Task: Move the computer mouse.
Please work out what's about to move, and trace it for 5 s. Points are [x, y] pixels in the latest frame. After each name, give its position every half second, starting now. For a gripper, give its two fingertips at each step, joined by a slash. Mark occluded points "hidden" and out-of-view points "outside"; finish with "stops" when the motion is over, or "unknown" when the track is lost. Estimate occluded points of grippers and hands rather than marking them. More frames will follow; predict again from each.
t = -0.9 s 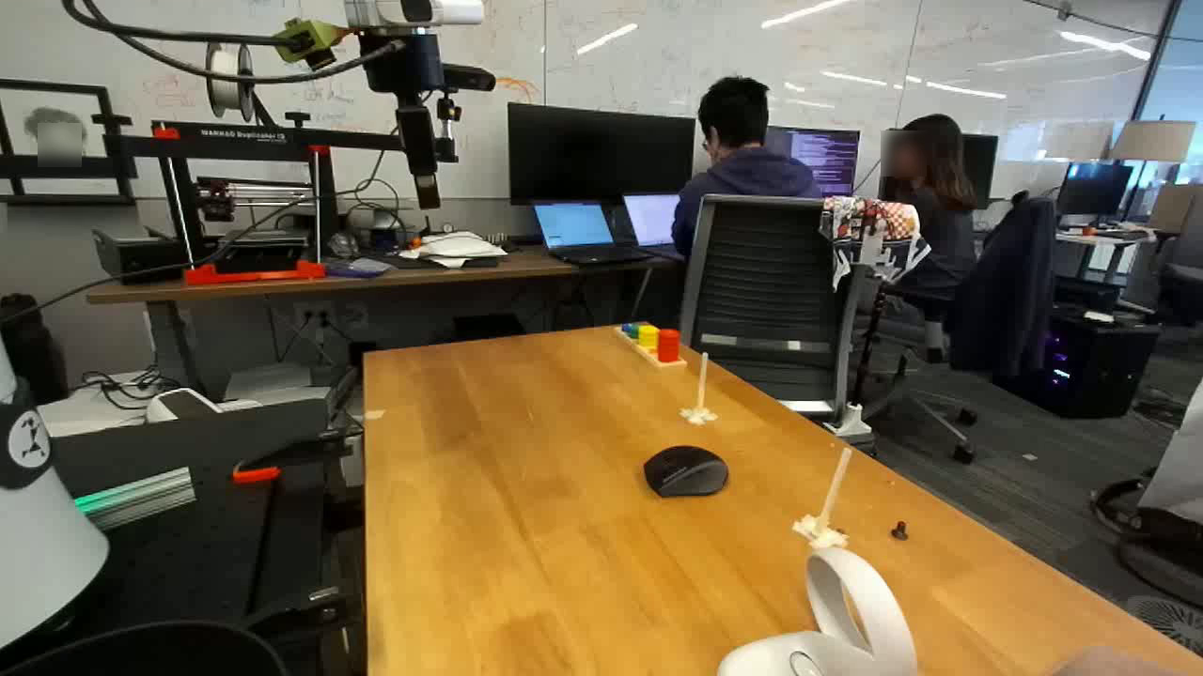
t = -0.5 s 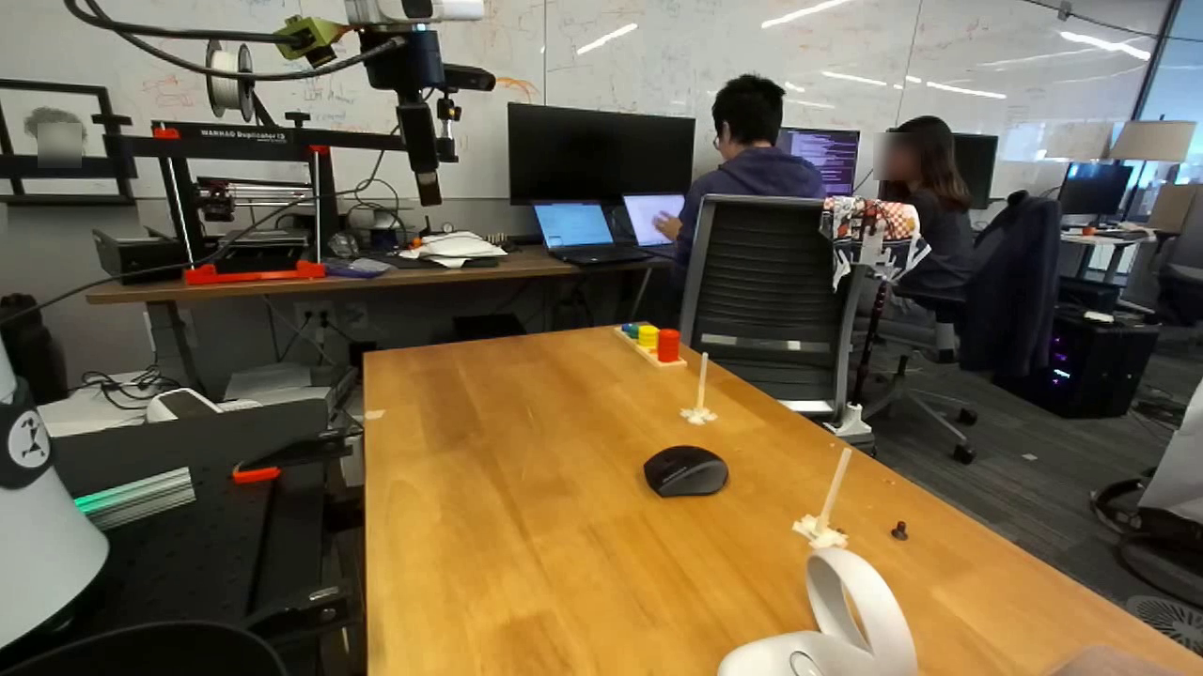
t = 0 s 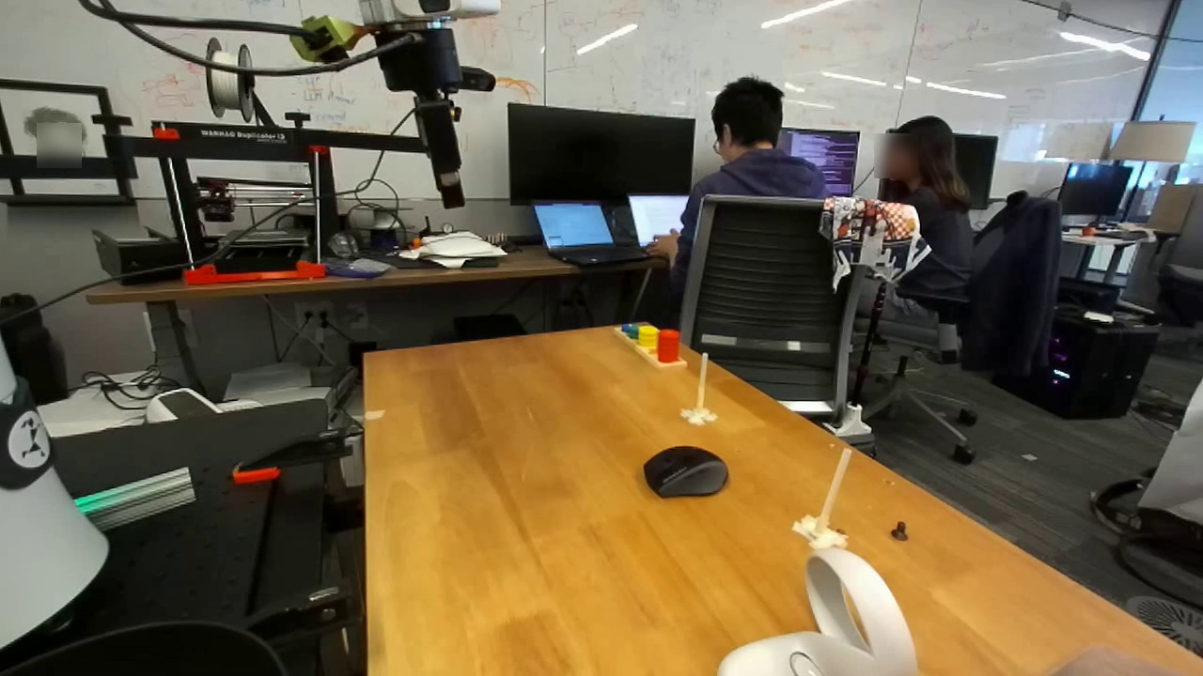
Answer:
gripper: [457, 207]/[449, 192] [551, 178]/[538, 170] [621, 239]/[612, 230] [660, 292]/[660, 291] [674, 346]/[674, 345] [668, 392]/[668, 392] [651, 428]/[651, 427] [652, 455]/[652, 454] [656, 479]/[655, 478] [658, 479]/[658, 479] [675, 446]/[675, 445]

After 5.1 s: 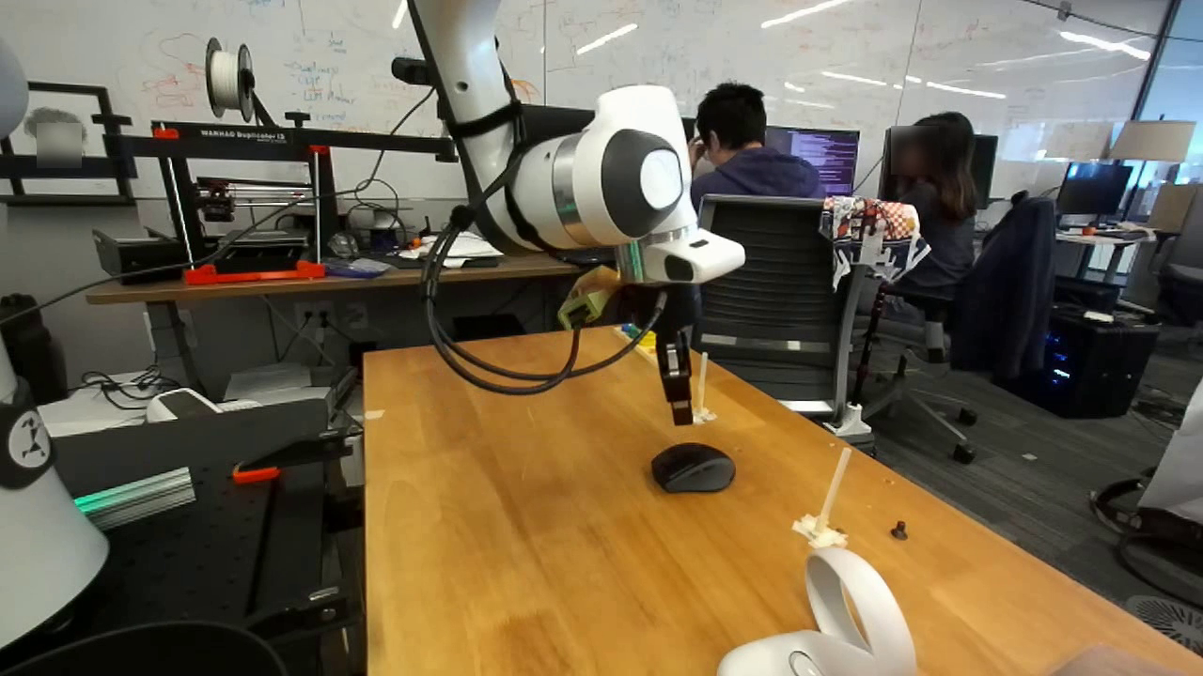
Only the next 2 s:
gripper: [684, 425]/[684, 424] [695, 339]/[694, 338] [643, 273]/[643, 273] [627, 211]/[626, 210] [627, 181]/[620, 179]

